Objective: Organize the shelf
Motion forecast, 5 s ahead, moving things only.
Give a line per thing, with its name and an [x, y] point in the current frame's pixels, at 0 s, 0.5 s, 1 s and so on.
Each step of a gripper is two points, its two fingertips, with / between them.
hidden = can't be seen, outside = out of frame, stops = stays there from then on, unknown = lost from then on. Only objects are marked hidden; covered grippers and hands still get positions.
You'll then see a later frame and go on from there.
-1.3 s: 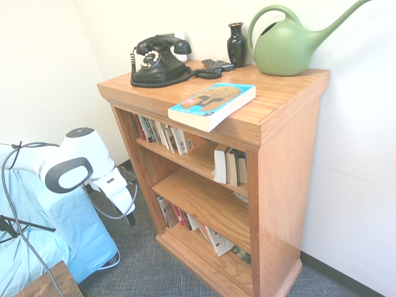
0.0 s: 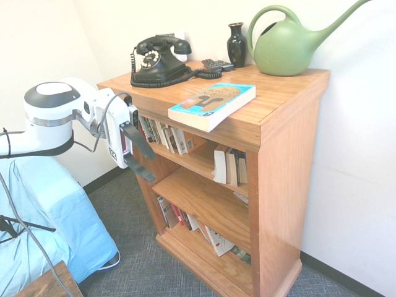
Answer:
blue paperback book: [212, 105] [212, 105] [212, 105] [212, 105] [212, 105] [212, 105] [212, 105] [211, 104] [192, 95] [152, 111] [132, 150]
gripper: [151, 155]/[152, 176] [156, 117]/[161, 149] [179, 113]/[182, 144] [184, 108]/[187, 138] [192, 107]/[194, 137] [193, 106]/[195, 136] [194, 112]/[195, 130] [194, 118]/[195, 125] [176, 112]/[176, 117] [133, 145]/[133, 147] [120, 186]/[120, 185]

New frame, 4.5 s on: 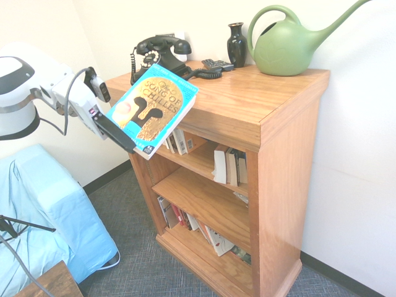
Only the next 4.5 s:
blue paperback book: [152, 111] [132, 150] [160, 163] [168, 162] [175, 158] [181, 153] [185, 151] [187, 149] stops
gripper: [133, 145]/[133, 147] [120, 186]/[120, 185] [148, 195]/[146, 193] [156, 189]/[153, 188] [159, 184]/[157, 183] [166, 174]/[164, 172] [171, 167]/[168, 166] [175, 165]/[173, 164] [177, 165]/[172, 163] [179, 166]/[169, 162]

